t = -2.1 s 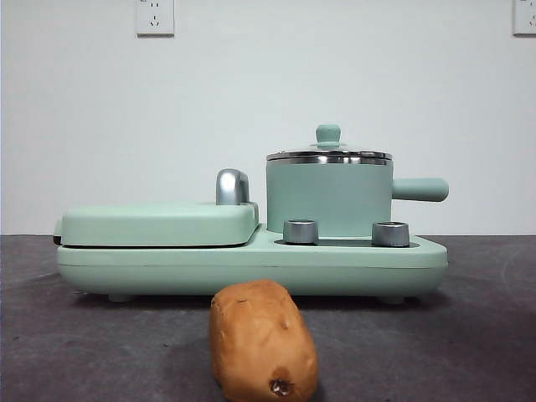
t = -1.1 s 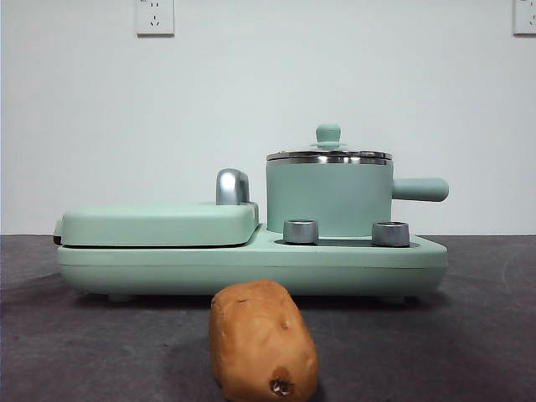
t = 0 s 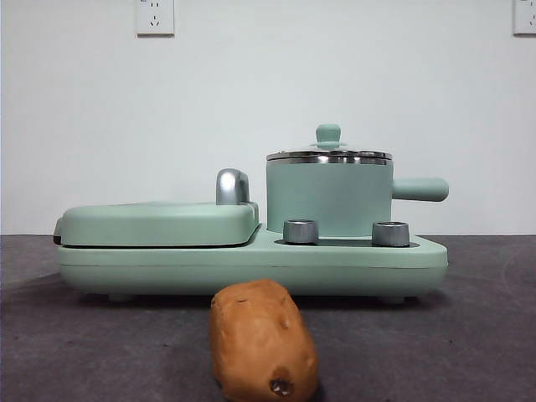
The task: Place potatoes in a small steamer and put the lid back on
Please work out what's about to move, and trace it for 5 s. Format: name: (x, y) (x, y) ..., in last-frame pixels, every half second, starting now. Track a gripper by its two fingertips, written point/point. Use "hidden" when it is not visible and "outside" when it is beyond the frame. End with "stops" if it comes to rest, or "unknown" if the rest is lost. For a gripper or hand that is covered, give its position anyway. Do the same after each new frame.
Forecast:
glass lid with green knob: (329, 149) (329, 149) (329, 149) (329, 149) (329, 149) (329, 149) (329, 149) (330, 149) (315, 111) (288, 45) (229, 43)
left gripper: outside (123, 25)/(146, 0) (179, 34)/(219, 0) (247, 68)/(308, 34) (298, 117)/(361, 98) (307, 134)/(361, 121) (312, 135)/(355, 126) (317, 140)/(347, 133) (305, 99)/(328, 94) (280, 28)/(301, 24) (221, 23)/(243, 23)

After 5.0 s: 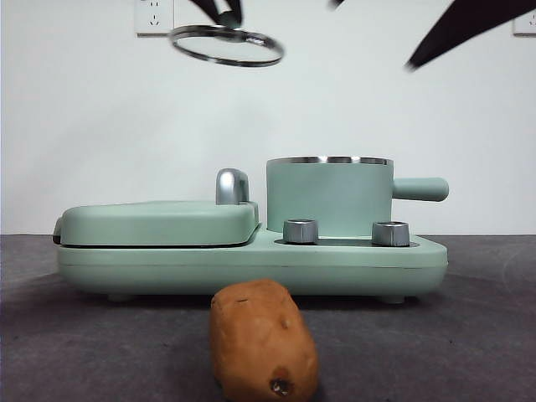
brown potato: (263, 343) (263, 343) (262, 343) (257, 317) (246, 200) (296, 96) (336, 127) (335, 172) hidden hidden hidden
glass lid with green knob: (226, 43) (178, 41) (163, 36) (159, 37) (162, 37) (162, 37) (162, 37) (165, 36) (168, 36) (178, 35) (198, 32)
left gripper: (219, 23)/(240, 23) (172, 22)/(194, 23) (156, 18)/(178, 19) (152, 18)/(174, 20) (155, 18)/(177, 20) (155, 18)/(177, 20) (155, 18)/(177, 20) (158, 18)/(180, 20) (161, 17)/(183, 19) (170, 15)/(193, 17) (190, 10)/(213, 13)
right gripper: (332, 7)/(407, 68) (224, 179)/(326, 208) (205, 313)/(312, 309) (211, 313)/(290, 299) (209, 193)/(278, 185) (274, 88)/(321, 89) (317, 120)/(355, 122) (316, 166)/(350, 168) (316, 163)/(354, 168) (332, 114)/(386, 125) (410, 0)/(466, 2)

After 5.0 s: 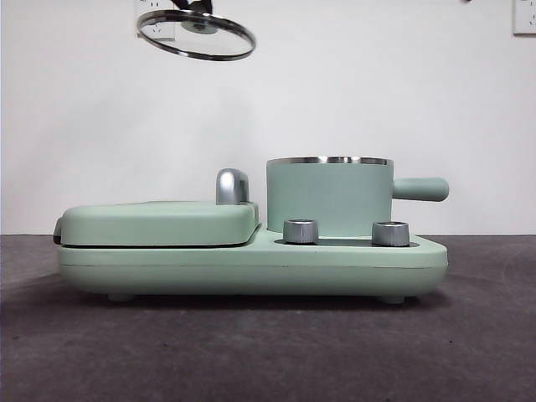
glass lid with green knob: (197, 33) (237, 37) (286, 65) (315, 95) (323, 116) (326, 126) (328, 143) (329, 147) (331, 140) (333, 132) (332, 138)
left gripper: (188, 11)/(211, 13) (229, 12)/(252, 14) (277, 40)/(300, 41) (303, 74)/(328, 73) (311, 99)/(336, 95) (315, 110)/(340, 106) (318, 130)/(342, 126) (319, 137)/(343, 133) (321, 128)/(345, 125) (323, 116)/(347, 112) (322, 124)/(346, 121)

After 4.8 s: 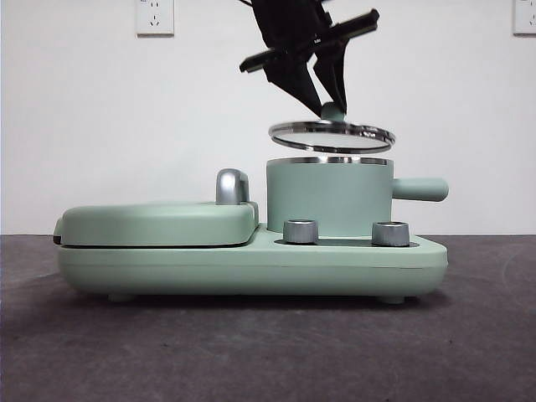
glass lid with green knob: (332, 133) (333, 147) stops
left gripper: (322, 117)/(346, 114) (323, 136)/(347, 132) (297, 147)/(352, 138) outside outside outside outside outside outside outside outside

